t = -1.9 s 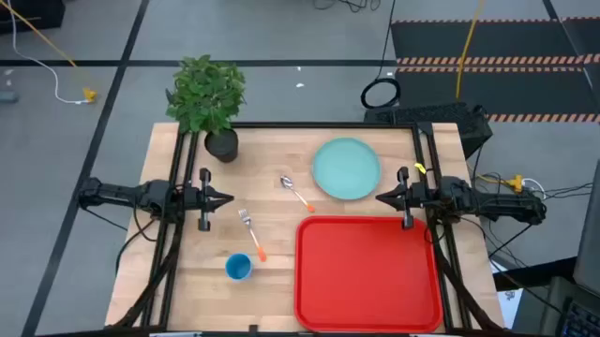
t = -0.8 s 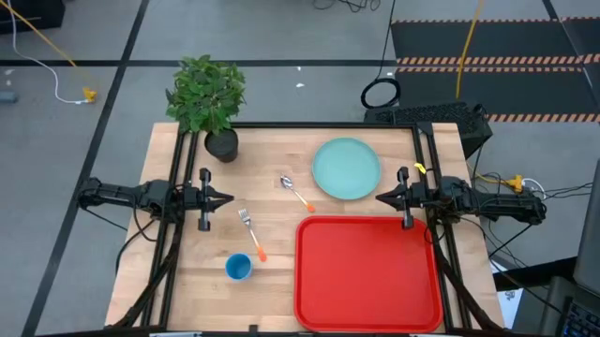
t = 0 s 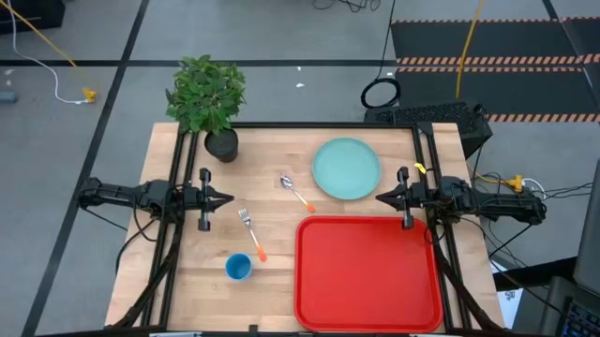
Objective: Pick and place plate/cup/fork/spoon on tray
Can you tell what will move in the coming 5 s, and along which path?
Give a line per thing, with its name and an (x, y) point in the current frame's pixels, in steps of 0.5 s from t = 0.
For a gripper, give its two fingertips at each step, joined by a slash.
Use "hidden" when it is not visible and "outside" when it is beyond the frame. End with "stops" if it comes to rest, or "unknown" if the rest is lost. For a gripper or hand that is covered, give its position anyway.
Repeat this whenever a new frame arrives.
robot's left gripper: (234, 198)/(234, 200) (234, 198)/(234, 200) (234, 198)/(234, 200) (234, 198)/(234, 200) (215, 183)/(215, 185) (194, 168)/(194, 170) (224, 181)/(224, 183) (251, 222)/(250, 224) (255, 264)/(255, 266) (246, 281)/(246, 283) (237, 276)/(236, 287)
robot's right gripper: (375, 199)/(375, 199) (375, 199)/(375, 199) (375, 199)/(375, 199) (377, 196)/(377, 196) (378, 195)/(378, 195) (378, 185)/(378, 185) (378, 182)/(378, 182) (375, 189)/(375, 189) (375, 192)/(375, 192) stops

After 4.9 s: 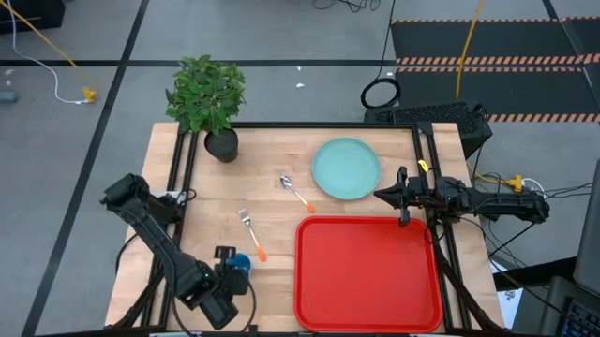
blue cup: (239, 267) (242, 266) (246, 265) (266, 245) (291, 220) (307, 216) (319, 216) (332, 216) (335, 218) (339, 220) (344, 218)
robot's left gripper: (237, 277)/(236, 286) (236, 275)/(234, 284) (239, 276)/(238, 277) (266, 266)/(265, 267) (285, 230)/(285, 231) (304, 219)/(303, 220) (314, 214)/(314, 214) (323, 222)/(322, 223) (324, 226)/(324, 226) (328, 228)/(327, 229) (336, 228)/(335, 229)
robot's right gripper: (373, 194)/(373, 194) (373, 194)/(373, 194) (373, 194)/(373, 194) (373, 194)/(373, 194) (371, 202)/(371, 202) (369, 205)/(369, 205) (361, 201)/(361, 200) (349, 215)/(349, 202) (342, 228)/(340, 209) stops

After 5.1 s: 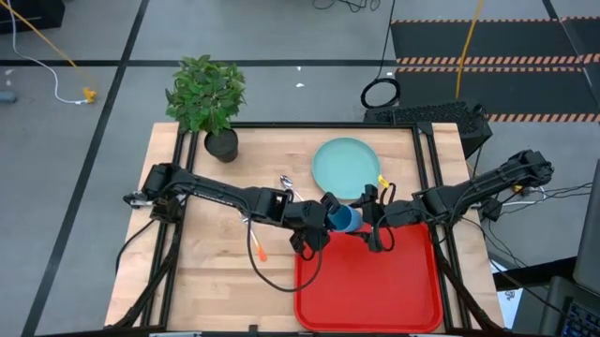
blue cup: (345, 218) (356, 216) (361, 213) (369, 203) (374, 197) (373, 198) stops
robot's left gripper: (336, 228)/(336, 228) (340, 214)/(336, 223) (332, 200)/(332, 212) (348, 195)/(350, 209) (363, 195)/(367, 219) (365, 194)/(368, 215) stops
robot's right gripper: (343, 229)/(343, 208) (357, 229)/(357, 207) (361, 227)/(359, 205) (368, 215)/(367, 192) (366, 212)/(365, 189) (365, 214)/(364, 191) (365, 214)/(363, 191) (364, 215)/(363, 190) (370, 209)/(374, 185) (390, 205)/(395, 181) (374, 229)/(372, 203)

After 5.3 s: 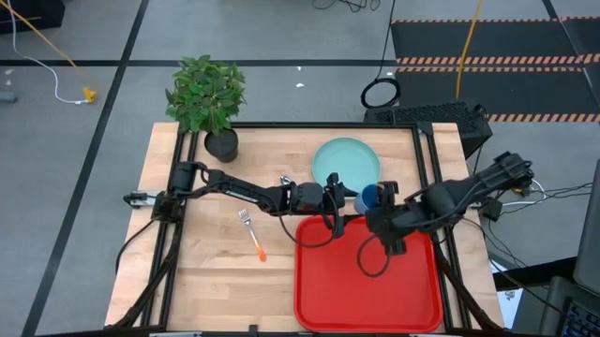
blue cup: (370, 200) (370, 201) (373, 202) (384, 212) (403, 226) (415, 229) (418, 232) (417, 230) stops
robot's left gripper: (362, 196)/(364, 214) (360, 196)/(362, 214) (359, 197)/(361, 216) (357, 200)/(359, 223) (352, 218)/(353, 238) (333, 207)/(335, 223) (330, 209)/(332, 224) (329, 216)/(331, 232) (329, 227)/(330, 243) (328, 224)/(330, 239) (323, 191)/(327, 205)
robot's right gripper: (373, 229)/(371, 208) (373, 217)/(373, 206) (373, 212)/(373, 211) (389, 222)/(389, 222) (406, 239)/(406, 239) (411, 239)/(411, 239) (413, 239)/(413, 239) (415, 237)/(416, 235) (419, 234)/(423, 229) (413, 234)/(417, 226) (405, 238)/(409, 229)

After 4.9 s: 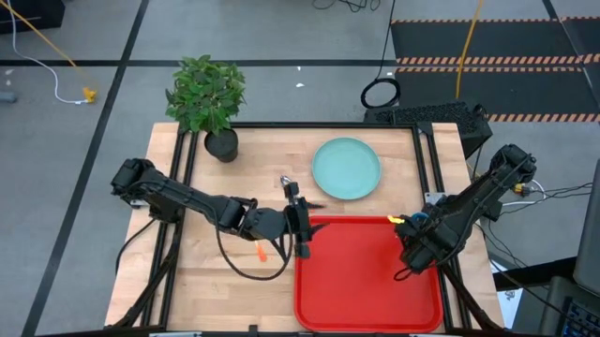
teal plate: (346, 168) (346, 168) (346, 168) (346, 168) (346, 168) (342, 167) (338, 173) (336, 181) (337, 181) (342, 193) (344, 213)
robot's left gripper: (327, 204)/(330, 219) (330, 189)/(332, 202) (335, 191)/(335, 203) (332, 193)/(331, 204) (330, 192)/(329, 198) (335, 197)/(335, 198) (330, 202)/(330, 203) (325, 209)/(325, 209) (328, 210)/(327, 211) (330, 222)/(330, 223) (327, 248)/(326, 248)
robot's right gripper: (407, 237)/(412, 228) (399, 239)/(404, 231) (387, 244)/(389, 234) (379, 252)/(380, 241) (377, 254)/(378, 243) (377, 254)/(378, 244) (377, 255)/(378, 244) (377, 255)/(377, 244) (377, 256)/(377, 245) (374, 259)/(374, 248) (371, 256)/(370, 252)

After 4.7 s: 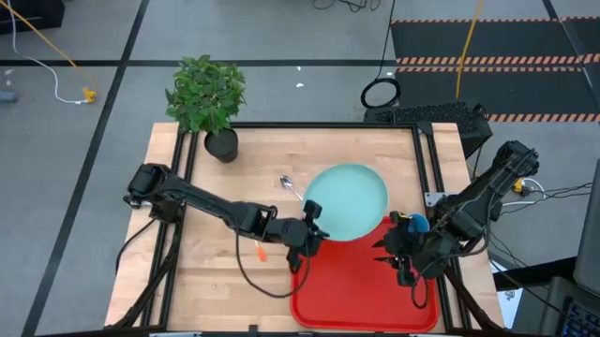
teal plate: (345, 202) (344, 220) (345, 242) (352, 260) (360, 268) (366, 281) (369, 280) (367, 272) stops
robot's left gripper: (329, 235)/(329, 236) (327, 260)/(327, 261) (333, 284)/(333, 285) (327, 286)/(326, 287) (331, 299)/(331, 299) (345, 312)/(344, 313) (349, 309)/(348, 310) (351, 303)/(350, 304) (352, 304)/(351, 306) (355, 302)/(349, 310) (323, 278)/(320, 286)
robot's right gripper: (373, 258)/(372, 248) (372, 251)/(372, 251) (374, 253)/(374, 253) (384, 267)/(384, 267) (382, 264)/(382, 264) stops

